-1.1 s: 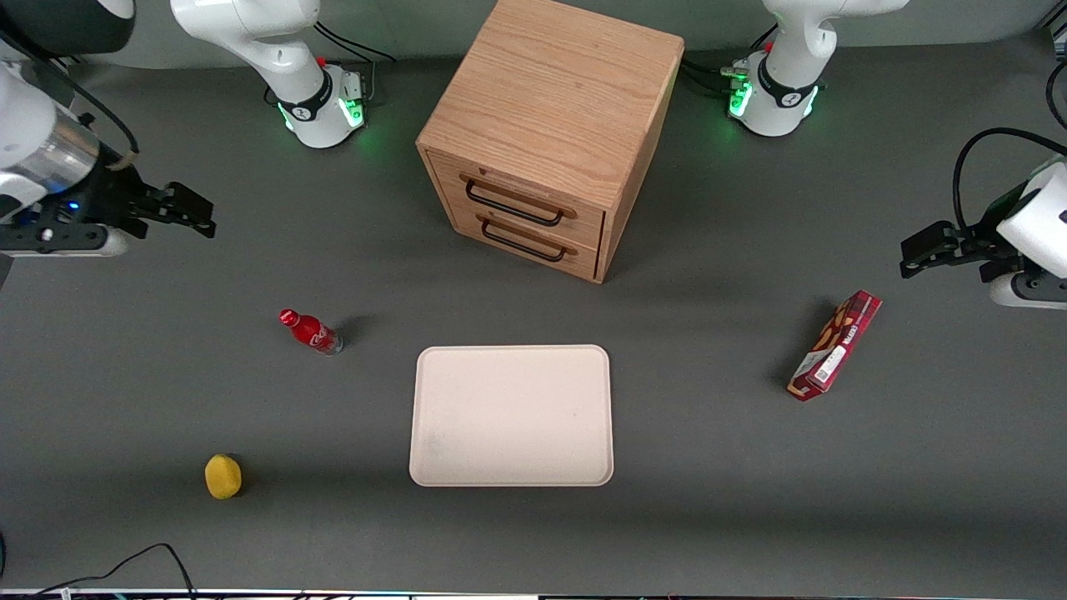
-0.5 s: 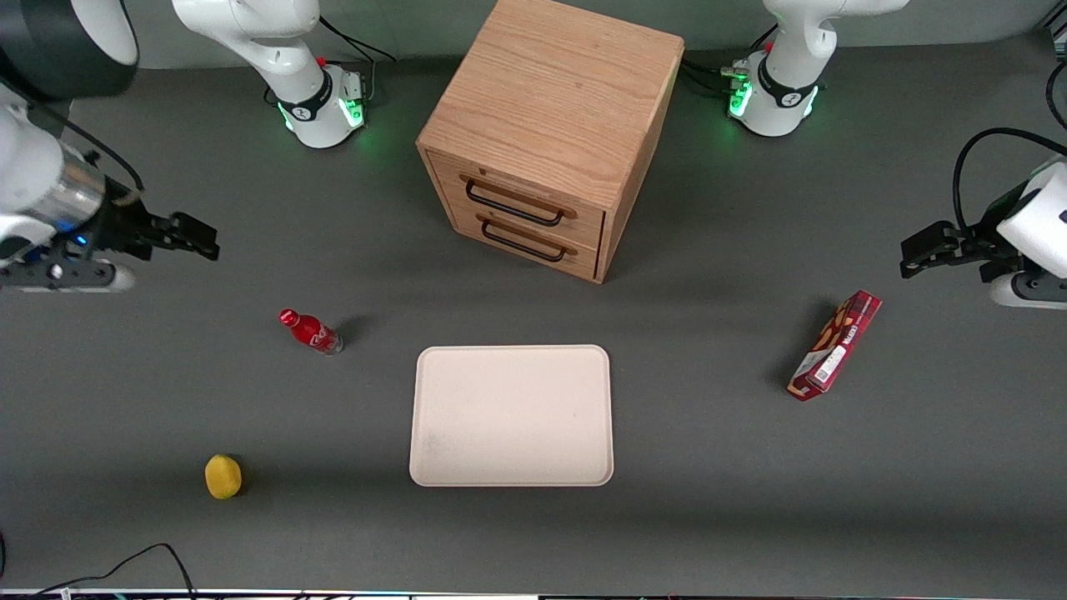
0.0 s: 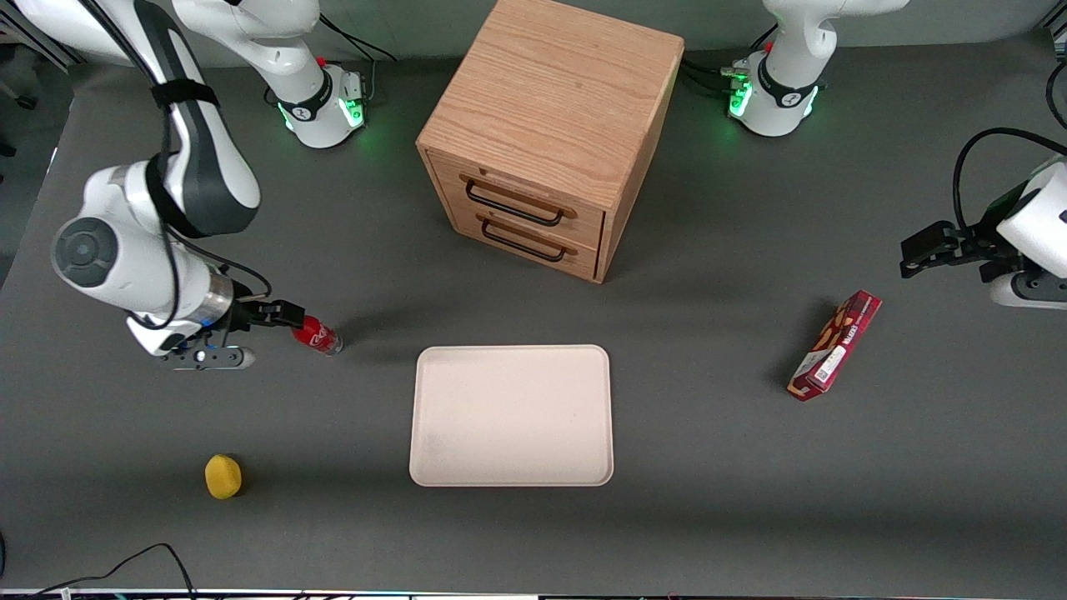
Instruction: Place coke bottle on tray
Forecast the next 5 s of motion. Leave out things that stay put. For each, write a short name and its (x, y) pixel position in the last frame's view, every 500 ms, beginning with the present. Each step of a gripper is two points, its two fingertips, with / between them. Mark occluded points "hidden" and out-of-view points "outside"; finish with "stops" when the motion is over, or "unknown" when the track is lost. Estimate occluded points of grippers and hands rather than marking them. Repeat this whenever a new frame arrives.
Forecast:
red coke bottle: (312, 332) (312, 332) (306, 330) (267, 318) (252, 321) (400, 419) (420, 433) (438, 447) stops
left gripper: (302, 325)/(303, 312) (300, 320)/(303, 304) (292, 315)/(297, 296) (248, 300)/(250, 281) (230, 301)/(228, 280) (401, 402)/(408, 388) (422, 419)/(428, 405) (439, 434)/(446, 419) (349, 336)/(355, 318) (259, 238)/(264, 218) (217, 222)/(213, 202)

